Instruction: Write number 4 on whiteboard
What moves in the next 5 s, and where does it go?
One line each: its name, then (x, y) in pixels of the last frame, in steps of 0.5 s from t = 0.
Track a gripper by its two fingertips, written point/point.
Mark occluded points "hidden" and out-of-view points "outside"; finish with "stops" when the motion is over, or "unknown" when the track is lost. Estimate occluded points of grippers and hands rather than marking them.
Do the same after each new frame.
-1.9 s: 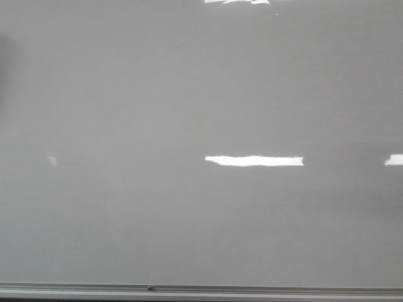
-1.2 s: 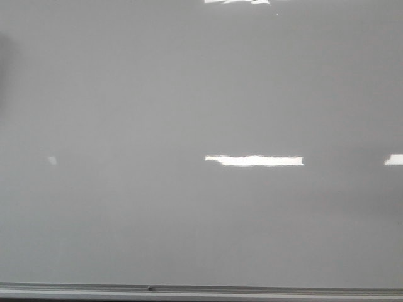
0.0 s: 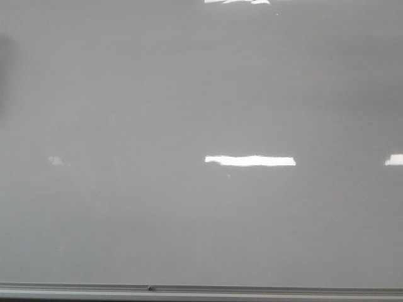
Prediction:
robot's left gripper: outside outside outside outside outside outside outside outside outside outside (84, 56)/(83, 58)

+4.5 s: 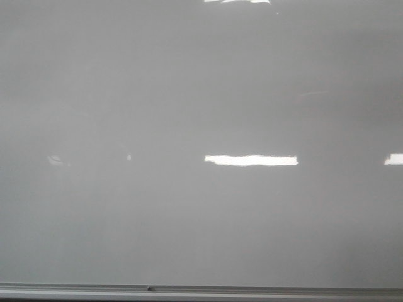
black-tipped whiteboard marker with taped magnet: hidden hidden hidden (190, 64) (189, 68) (299, 41) (369, 7) (348, 0) (314, 29) (325, 59) (318, 40)
robot's left gripper: outside (92, 59)/(91, 62) (169, 88)/(168, 94) (169, 88)/(167, 94) (170, 82)/(166, 98) outside outside outside stops
robot's right gripper: outside outside (333, 2)/outside (257, 32)/(252, 26) (250, 26)/(248, 24) (326, 14)/(329, 14) outside outside (328, 22)/(342, 22) (328, 74)/(342, 73) (335, 49)/(349, 48)

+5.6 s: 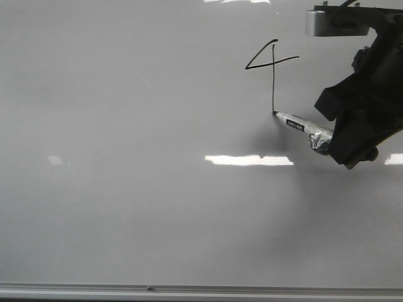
black-tipped whiteboard marker with taped magnet: (316, 131) (342, 70) (358, 35) (357, 40) (354, 43) (136, 31) hidden hidden (0, 55) (2, 70) (2, 86)
robot's left gripper: outside outside outside (310, 27)/(329, 42) (309, 37)/(315, 42) (107, 16)/(113, 22) outside outside outside outside/(11, 89) outside
robot's right gripper: (336, 151)/(349, 149) (380, 90)/(384, 82) outside outside outside outside outside outside outside outside outside

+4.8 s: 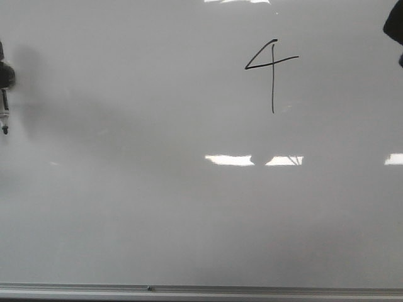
robot's left gripper: outside/(5, 81) outside outside stops

